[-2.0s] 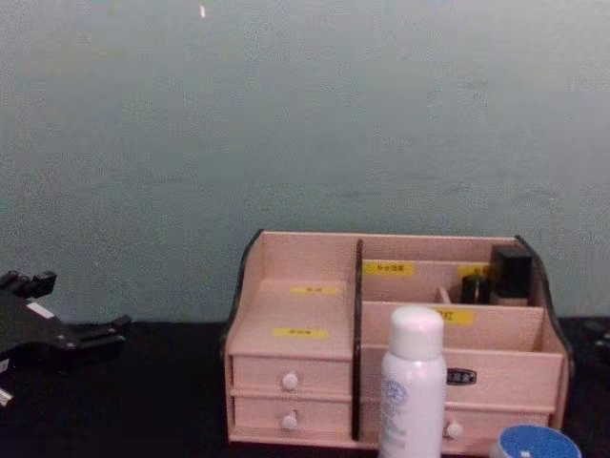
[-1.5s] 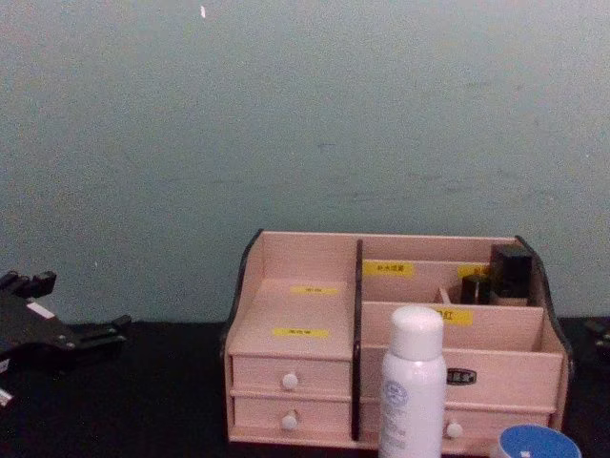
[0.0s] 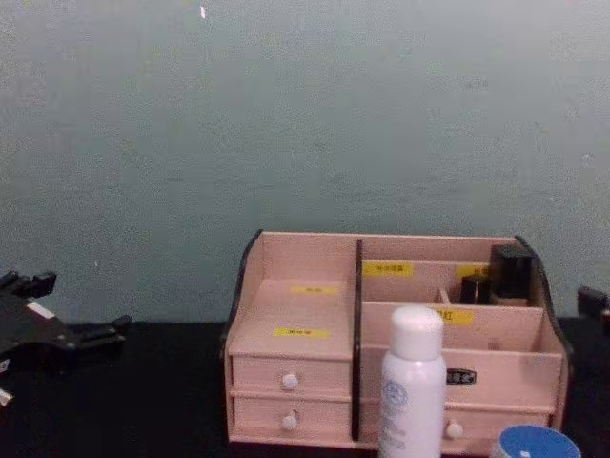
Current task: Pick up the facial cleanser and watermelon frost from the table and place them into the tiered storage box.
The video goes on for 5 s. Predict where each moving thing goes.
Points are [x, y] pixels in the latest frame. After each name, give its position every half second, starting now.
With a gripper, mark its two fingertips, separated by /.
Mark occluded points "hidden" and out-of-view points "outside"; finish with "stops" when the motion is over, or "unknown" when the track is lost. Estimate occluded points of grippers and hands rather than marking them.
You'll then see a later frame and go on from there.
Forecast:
white spray bottle: [413, 405] [413, 405] [413, 405] [413, 405] [413, 405] [413, 405] [413, 405] [413, 404] [414, 401] [417, 376] [421, 289]
robot's right gripper: [585, 299]/outside [506, 358]/[556, 301] [443, 391]/[488, 332] [394, 392]/[441, 341] [377, 396]/[426, 349] [374, 410]/[422, 362] [375, 411]/[423, 363] [381, 400]/[415, 368] [384, 398]/[413, 370] [389, 374]/[416, 346] [390, 237]/[420, 221]

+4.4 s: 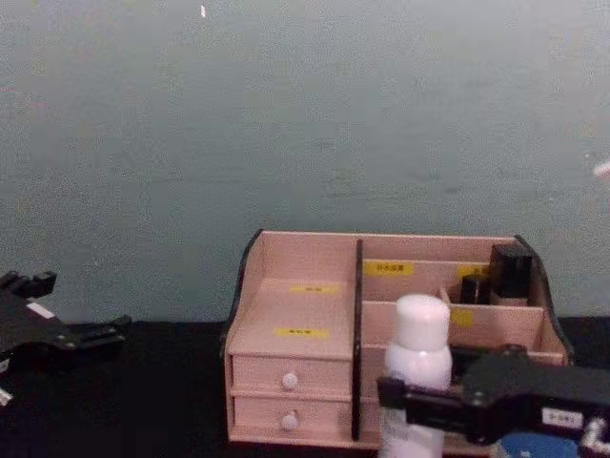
white spray bottle: [417, 393] [420, 306] [424, 220] [427, 207] [423, 227] [419, 251] [417, 264] [417, 270] [410, 272] [404, 273] [404, 273]
robot's right gripper: [386, 391]/[414, 362] [391, 264]/[419, 245] [398, 192]/[432, 178] [402, 194]/[437, 181] [399, 214]/[433, 201] [394, 242]/[427, 229] [394, 259]/[427, 245] [394, 260]/[426, 247] [386, 264]/[435, 243] [389, 250]/[444, 226] [437, 236]/[489, 206]

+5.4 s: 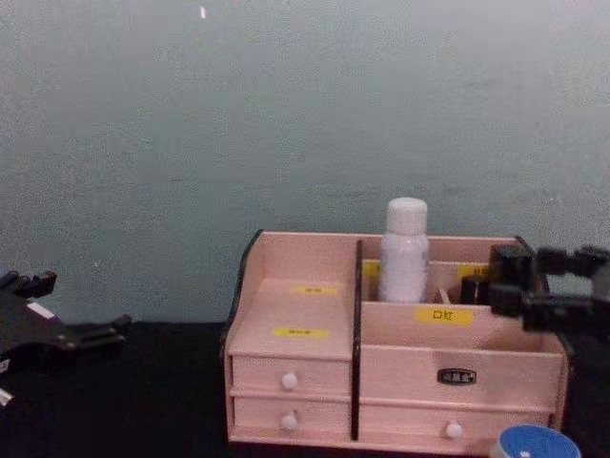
clear jar with blue lid: [531, 456] [531, 456] [531, 456] [531, 456] [531, 456] [531, 456] [531, 456] [531, 456] [531, 456] [504, 431] [450, 371]
robot's right gripper: [497, 299]/[542, 260] [527, 393]/[569, 346] [525, 454]/[566, 402] outside/[561, 419] outside/[560, 429] outside/[562, 436] outside/[562, 436] outside/[556, 440] outside/[554, 442] outside/[549, 437] [426, 357]/[454, 323]

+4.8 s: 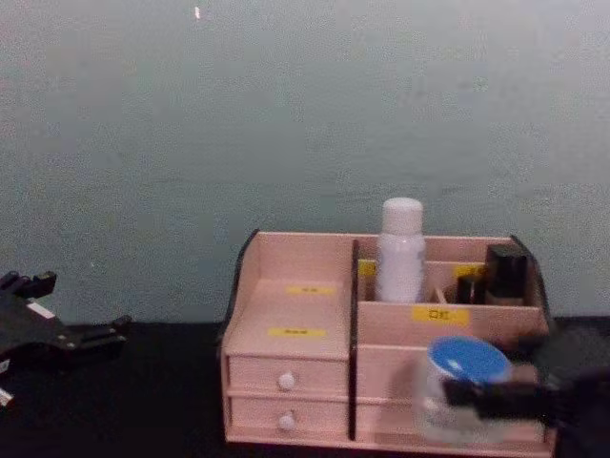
clear jar with blue lid: [463, 389] [430, 343] [402, 301] [360, 270] [320, 261] [302, 281] [301, 286] [300, 291] stops
robot's right gripper: [460, 399]/[488, 362] [420, 339]/[449, 307] [392, 296]/[424, 268] [351, 265]/[384, 240] [307, 254]/[343, 234] [289, 269]/[325, 250] [288, 275]/[325, 258] [288, 275]/[326, 256] [282, 278]/[333, 253] [303, 233]/[355, 209] [402, 293]/[436, 255]

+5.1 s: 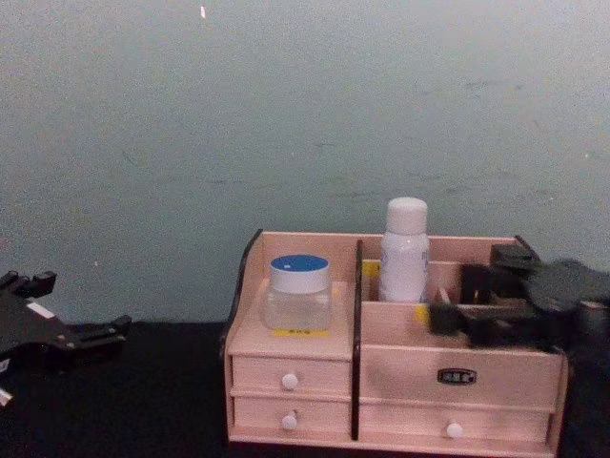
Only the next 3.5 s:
robot's right gripper: [433, 318]/[465, 276] [583, 269]/outside outside [593, 347]/outside stops

